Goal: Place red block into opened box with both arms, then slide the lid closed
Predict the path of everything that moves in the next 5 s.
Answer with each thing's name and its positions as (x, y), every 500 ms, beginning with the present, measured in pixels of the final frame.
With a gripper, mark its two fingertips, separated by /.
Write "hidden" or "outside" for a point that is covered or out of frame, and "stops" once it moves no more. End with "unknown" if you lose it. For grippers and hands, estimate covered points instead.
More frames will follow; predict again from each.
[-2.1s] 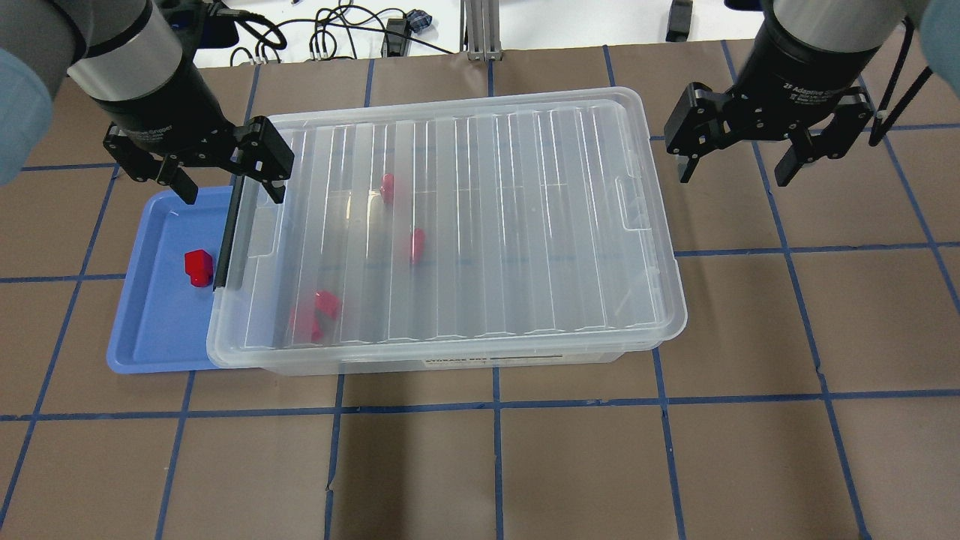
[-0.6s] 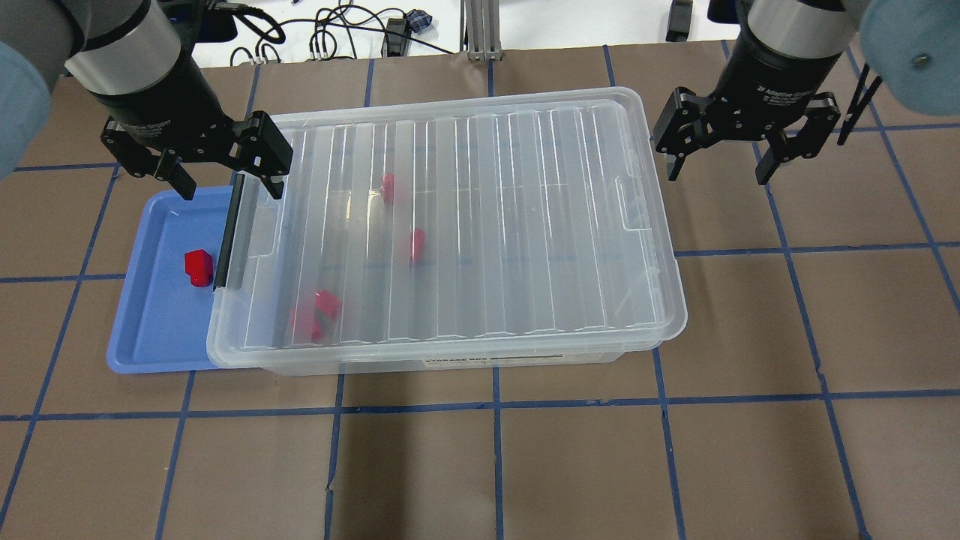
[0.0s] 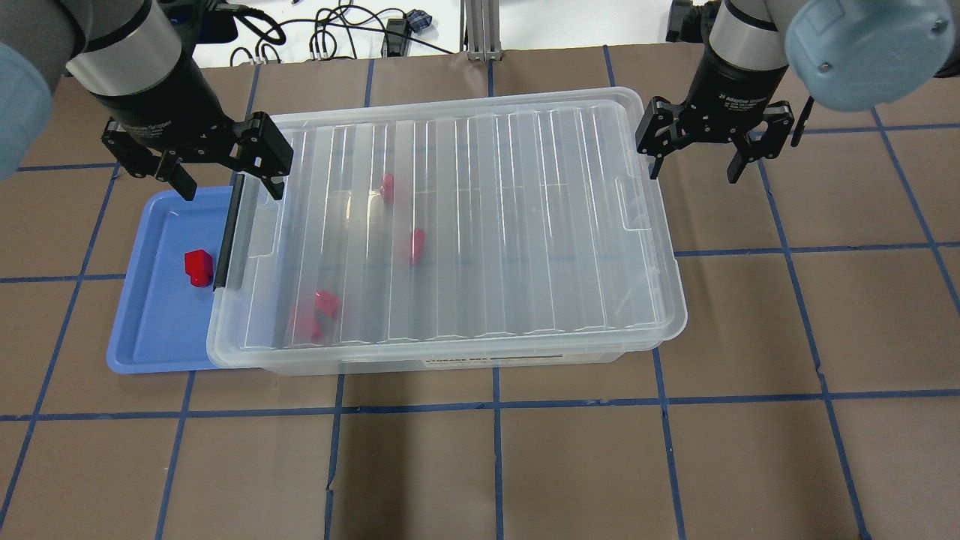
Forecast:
clear plastic lid: (447, 225) (447, 225) (447, 225) (447, 225) (448, 225) (452, 223) (483, 221) (517, 219) (545, 217) (578, 215) (603, 214)
robot's left gripper: (197, 194)/(277, 193) (199, 194)/(279, 193) (199, 195)/(279, 194) (199, 196)/(279, 195) (199, 197)/(279, 195) (199, 196)/(279, 195) (200, 197)/(280, 196) (199, 197)/(279, 196) (188, 179)/(269, 176) (176, 189)/(254, 182) (153, 203)/(226, 188)
robot's right gripper: (655, 174)/(727, 178) (650, 180)/(719, 183) (646, 188)/(712, 191) (645, 190)/(709, 192) (643, 191)/(707, 193) (651, 188)/(715, 189) (679, 181)/(744, 183) (708, 176)/(773, 178) (737, 177)/(803, 175) (769, 175)/(834, 172) (796, 175)/(861, 168)

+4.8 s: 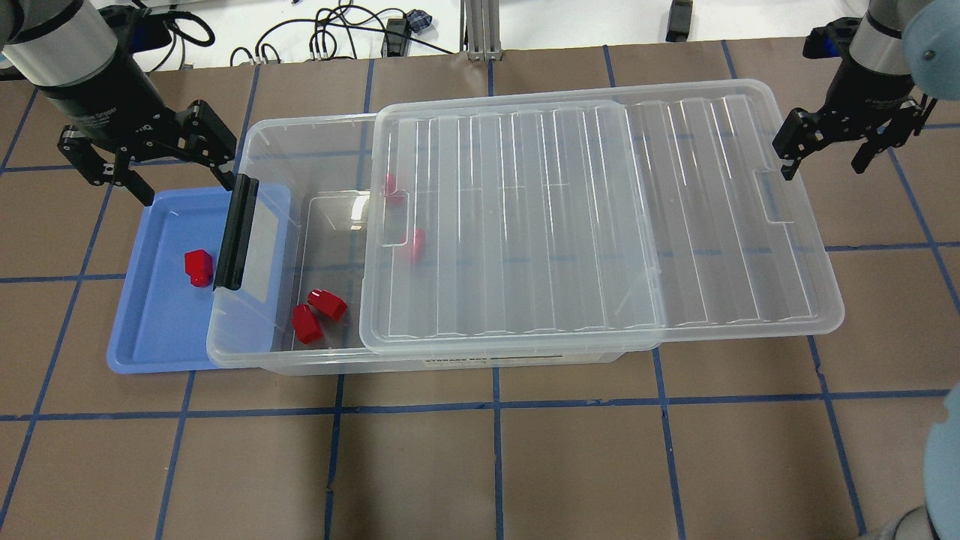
clear plastic lid: (597, 214) (615, 213) stops
red block: (198, 267) (198, 267) (198, 267) (198, 267) (197, 268) (195, 269) (194, 270) (176, 213) (227, 189) (301, 208) (324, 236)
robot's left gripper: (155, 200)/(229, 186) (131, 203)/(198, 189) (120, 243)/(177, 232) (143, 260)/(194, 250) (159, 264)/(207, 254) (179, 264)/(216, 257) (191, 268)/(209, 264) (157, 214)/(177, 210) (221, 179)/(244, 174) (301, 204)/(323, 199) (319, 237)/(339, 233)
robot's right gripper: (788, 175)/(854, 169) (807, 175)/(872, 166) (810, 170)/(876, 162) (811, 162)/(881, 157) (811, 158)/(890, 156) (805, 169)/(884, 167) (810, 167)/(890, 166) stops

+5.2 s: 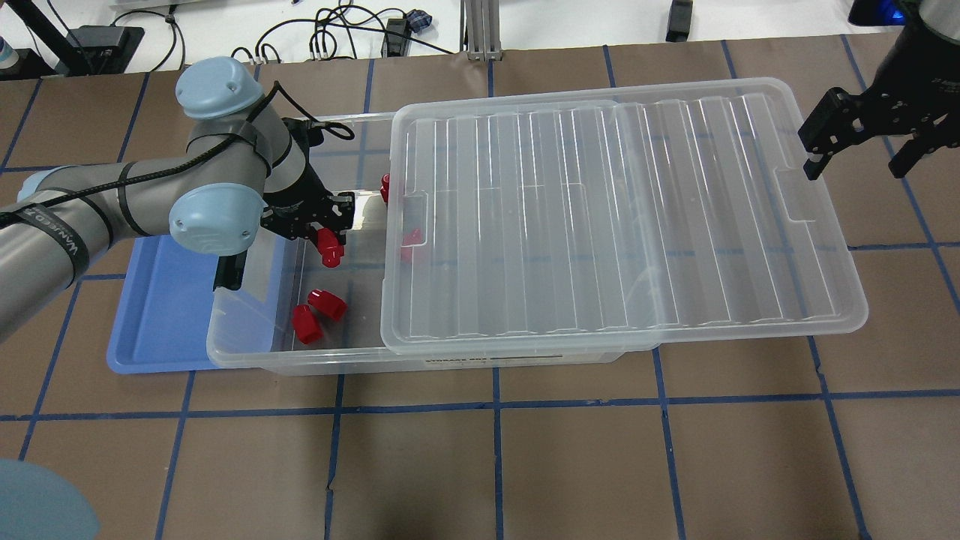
red block: (329, 246) (335, 258) (341, 266) stops
robot's left gripper: (323, 245)/(343, 241) (331, 255)/(350, 252) (325, 259)/(353, 255) (311, 252)/(362, 243) (309, 236)/(363, 229) (273, 200)/(335, 192) (225, 166)/(301, 158) (206, 154)/(286, 154) (210, 172)/(287, 175) (202, 174)/(282, 169) (195, 169)/(276, 162)
robot's right gripper: (811, 174)/(891, 172) (811, 172)/(890, 171) (811, 172)/(891, 171) (811, 171)/(891, 170) (809, 170)/(889, 168) (809, 170)/(888, 168) (816, 161)/(894, 160) (848, 160)/(921, 161) (844, 164)/(914, 163) (837, 172)/(905, 171) (828, 187)/(895, 188)

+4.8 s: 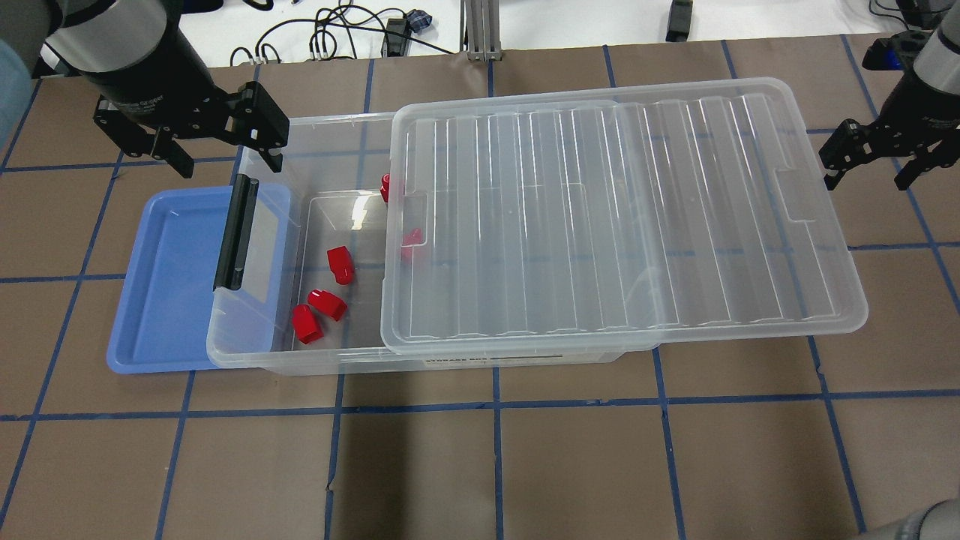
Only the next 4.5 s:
clear plastic lid: (618, 213) (615, 213) (581, 214) (541, 216) (501, 219) (461, 221) (451, 222) stops
robot's right gripper: (830, 184)/(897, 185) (823, 187)/(890, 187) (793, 182)/(860, 185) (741, 180)/(808, 185) (696, 182)/(762, 189) (671, 184)/(737, 192) (673, 168)/(740, 176) (696, 163)/(776, 172) (687, 185)/(773, 193) (683, 191)/(769, 198)

